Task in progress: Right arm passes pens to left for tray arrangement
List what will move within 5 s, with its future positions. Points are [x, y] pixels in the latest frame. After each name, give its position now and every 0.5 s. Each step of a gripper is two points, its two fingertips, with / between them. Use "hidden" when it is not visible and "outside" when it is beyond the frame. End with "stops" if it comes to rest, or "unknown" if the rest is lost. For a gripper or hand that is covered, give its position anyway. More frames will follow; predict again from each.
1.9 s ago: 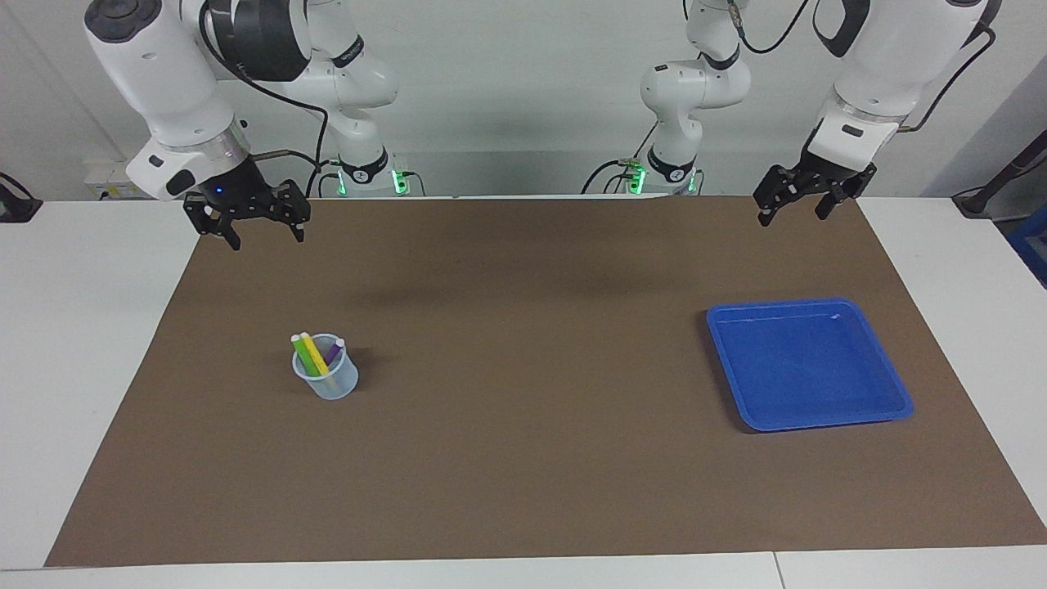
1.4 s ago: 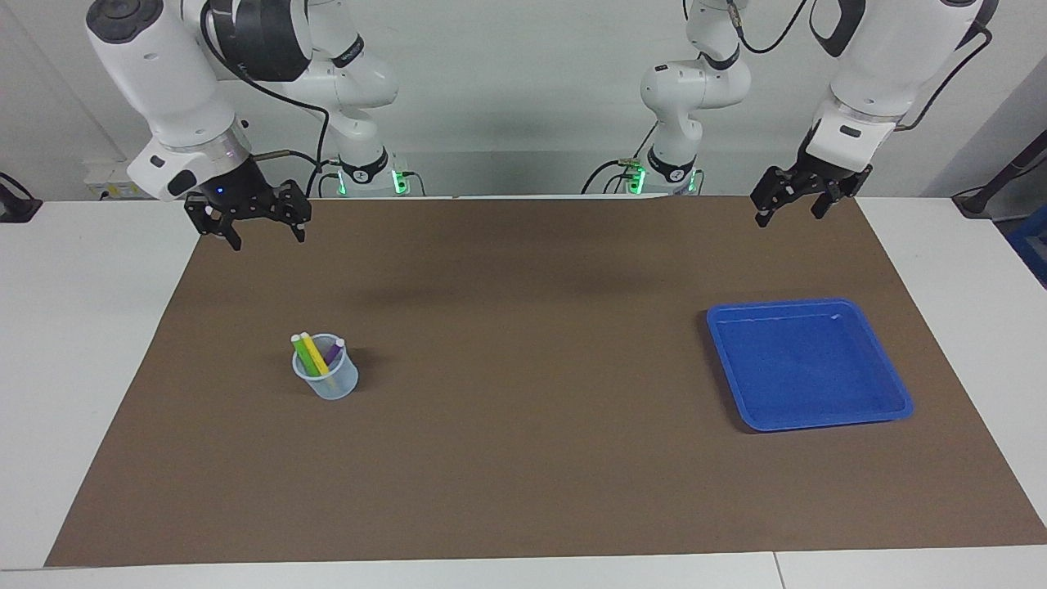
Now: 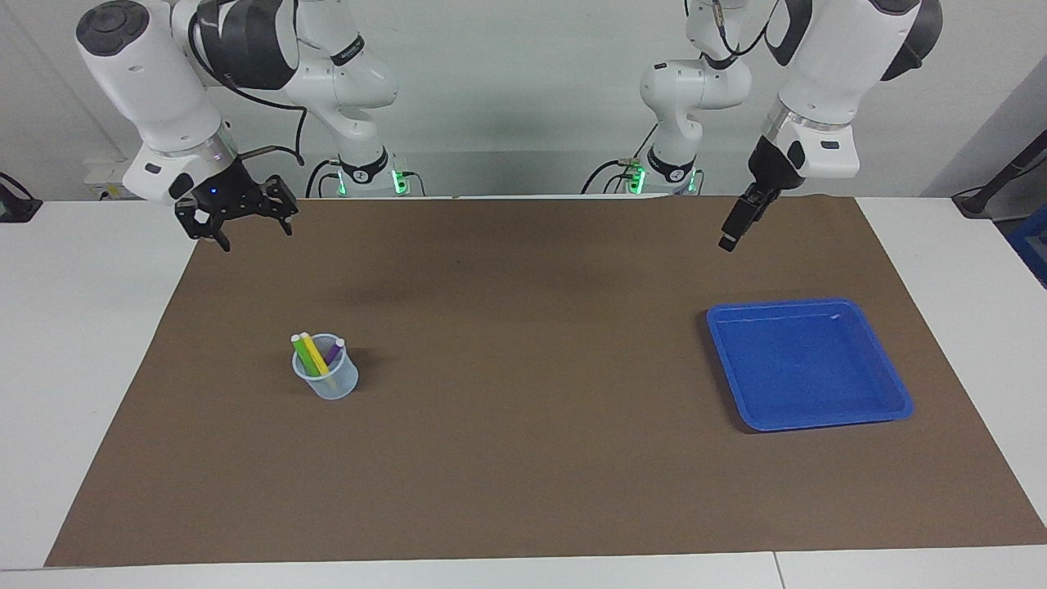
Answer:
robot's left gripper: [729, 247]/[753, 219] [709, 259]/[712, 226] [693, 264]/[682, 229] [642, 274]/[630, 241] [612, 284]/[598, 254] [609, 294]/[594, 264] [583, 284]/[573, 255] stops
robot's right gripper: [231, 247]/[288, 232] [229, 255]/[288, 243] [281, 291]/[338, 284] [317, 335]/[371, 321] [307, 346]/[355, 321] [315, 355]/[355, 330] [324, 355]/[351, 338] [327, 354]/[349, 340] [330, 353]/[348, 341] stops

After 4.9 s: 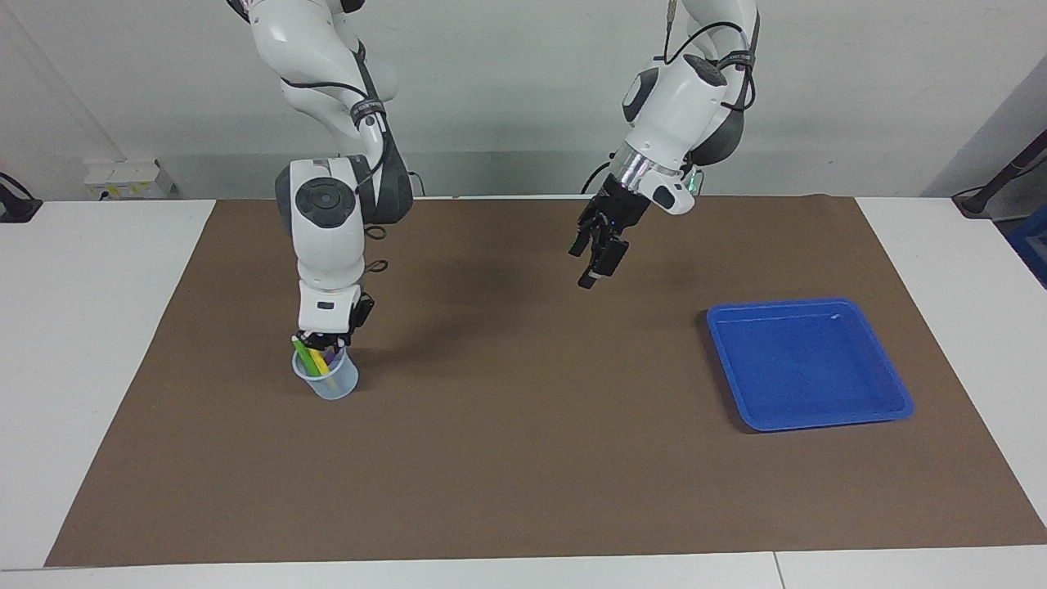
purple pen: [327, 362] [327, 362] [317, 337] [308, 288] [354, 265] [429, 267] [496, 267] [512, 270] stops
robot's left gripper: [584, 286]/[574, 257] [585, 286]/[574, 257] [586, 288]/[571, 259] [587, 289]/[571, 259] [587, 289]/[571, 259] [579, 284]/[561, 255] [534, 268]/[514, 239] [524, 267]/[505, 238] [522, 283]/[504, 257] [517, 283]/[504, 265] [518, 283]/[514, 277]
robot's right gripper: [335, 351]/[345, 344] [335, 350]/[343, 345] [314, 324]/[324, 319] [296, 274]/[307, 270] [335, 249]/[346, 244] [403, 253]/[412, 249] [478, 252]/[487, 251] [488, 256]/[496, 255] stops

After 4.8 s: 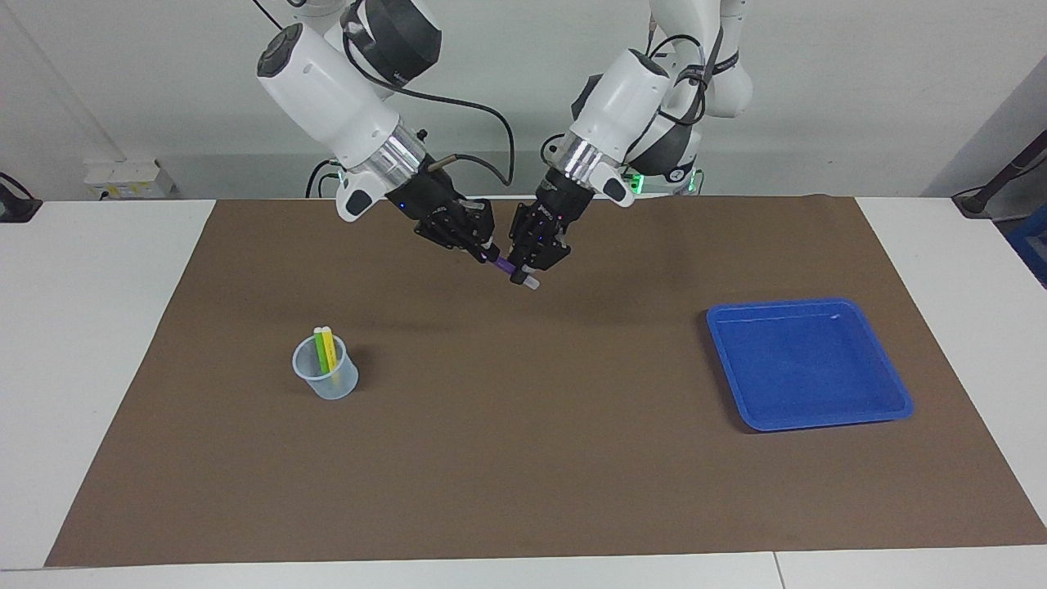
purple pen: [510, 270] [510, 269] [509, 268] [574, 294] [645, 304] [718, 302] [791, 299] [840, 302] [864, 332] [856, 352] [850, 364]
robot's left gripper: [516, 282]/[509, 272] [518, 283]/[514, 277] [515, 282]/[510, 275] [563, 305]/[559, 299] [661, 324]/[659, 318] [718, 320]/[720, 315] [794, 312]/[801, 308] [838, 312]/[847, 311] [862, 341]/[871, 341] [855, 365]/[863, 364] [848, 375]/[856, 374]
robot's right gripper: [487, 259]/[496, 258] [488, 259]/[497, 257] [467, 259]/[504, 253] [398, 268]/[442, 259] [319, 294]/[368, 280] [318, 327]/[363, 313] [321, 335]/[363, 321] stops

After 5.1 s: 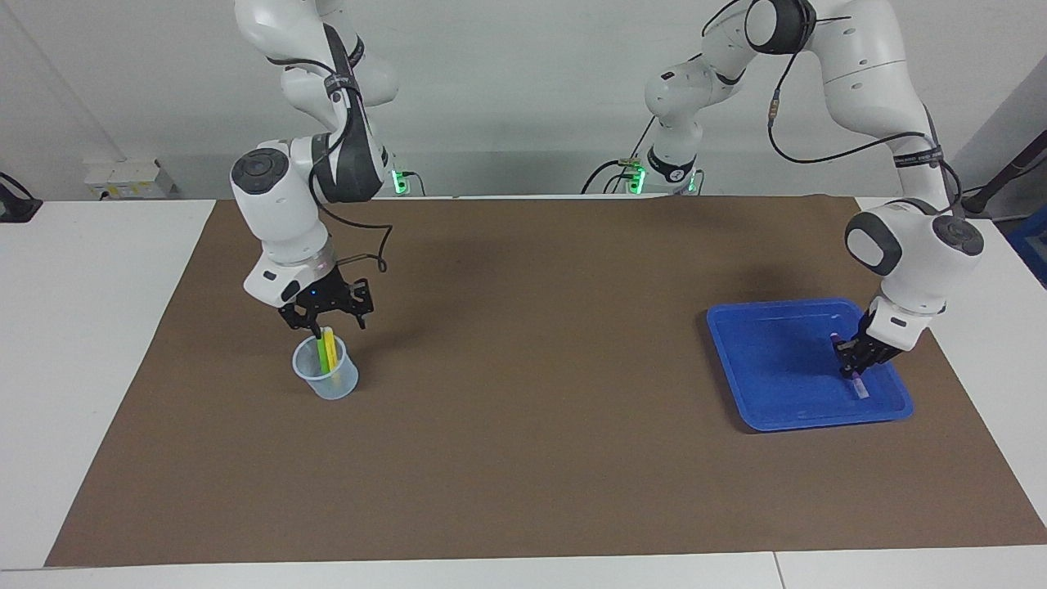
robot's left gripper: [848, 376]/[856, 374] [843, 378]/[860, 376] [846, 375]/[867, 373] [843, 360]/[862, 356] [792, 344]/[808, 334] [741, 338]/[752, 322] [674, 326]/[679, 305] [615, 320]/[617, 295] [598, 326]/[599, 300] stops
robot's right gripper: [322, 336]/[362, 327] [326, 341]/[367, 331] [319, 344]/[358, 329] [304, 349]/[339, 329] [317, 346]/[348, 323] [306, 350]/[333, 323] [313, 349]/[338, 321] [321, 349]/[341, 326] stops

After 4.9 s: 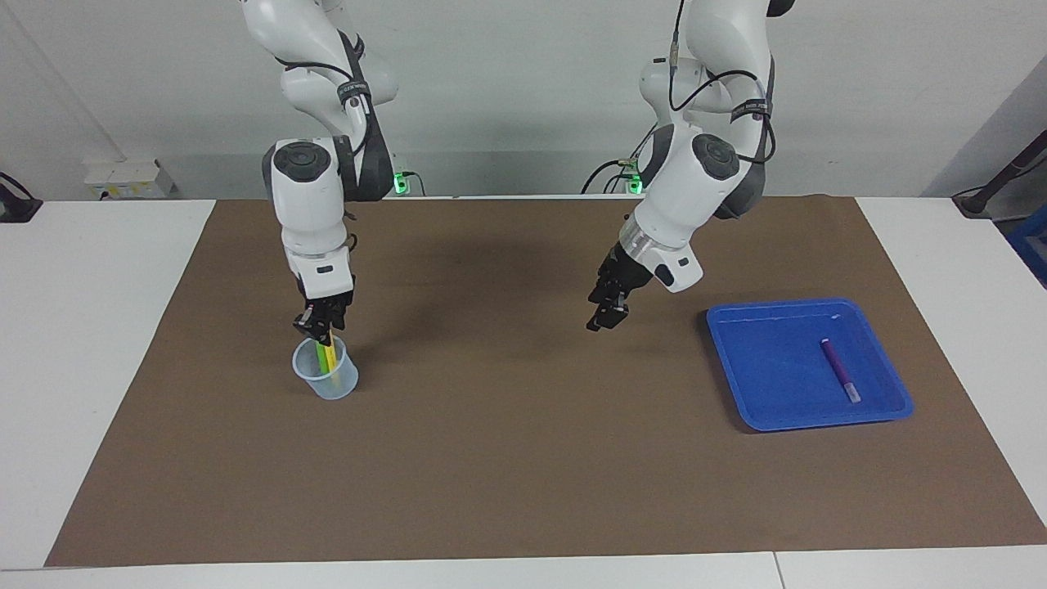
yellow pen: [332, 358] [332, 358] [332, 358] [332, 358] [332, 358] [332, 358] [326, 352] [306, 327] [305, 291] [343, 283] [412, 304]
robot's left gripper: [593, 330]/[593, 304] [594, 331]/[594, 305] [595, 332]/[595, 307] [596, 333]/[595, 307] [596, 333]/[595, 308] [596, 334]/[595, 309] [596, 334]/[595, 309] [587, 332]/[586, 307] [579, 331]/[578, 305] [569, 331]/[567, 305] [543, 319]/[540, 294]
robot's right gripper: [326, 345]/[339, 329] [326, 344]/[338, 330] [327, 344]/[337, 331] [328, 343]/[337, 332] [325, 342]/[331, 334] [324, 341]/[330, 335] [316, 334]/[321, 327] [292, 303]/[299, 296] [279, 261]/[288, 254] [322, 254]/[332, 248] [396, 281]/[406, 276]

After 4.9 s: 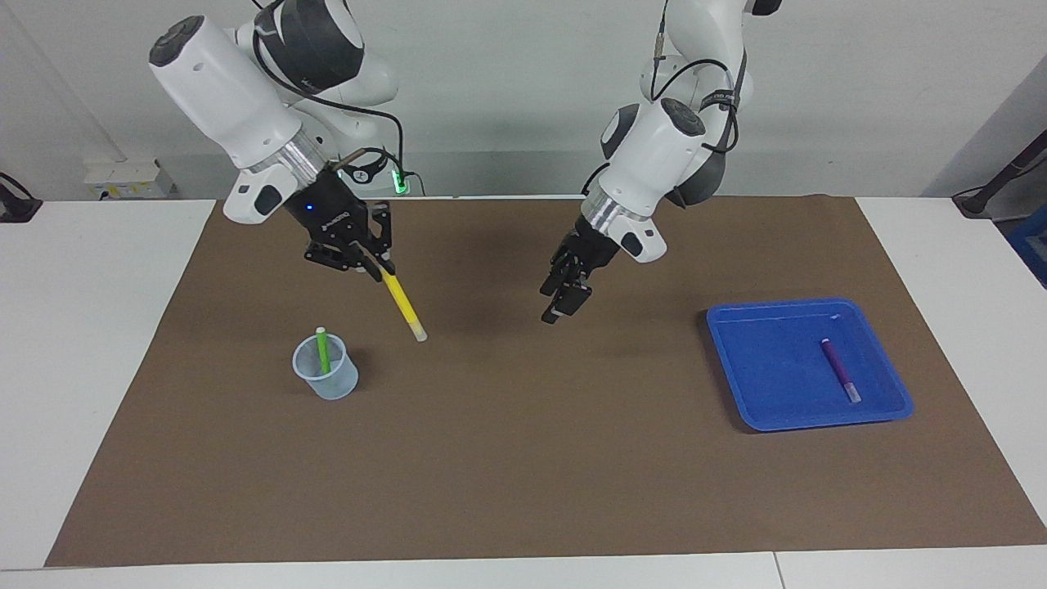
yellow pen: [402, 303] [459, 311] [511, 319] [512, 316] [511, 313] [510, 310] [510, 309] [522, 313] [554, 322] [634, 331] [705, 328]
robot's left gripper: [549, 322]/[546, 296] [514, 311]/[510, 288] [500, 316]/[497, 297] [517, 323]/[514, 309] [515, 322]/[513, 308] [514, 318]/[512, 313] [514, 319]/[512, 313] [516, 320]/[515, 314] [558, 331]/[558, 325] [636, 341]/[636, 335] [705, 335]/[707, 330]
robot's right gripper: [381, 277]/[390, 272] [465, 287]/[474, 284] [491, 292]/[501, 289] [491, 292]/[501, 289] [491, 292]/[501, 289] [491, 291]/[500, 288] [489, 292]/[501, 288] [462, 291]/[508, 277] [383, 285]/[435, 270] [328, 294]/[381, 281] [331, 287]/[385, 273]

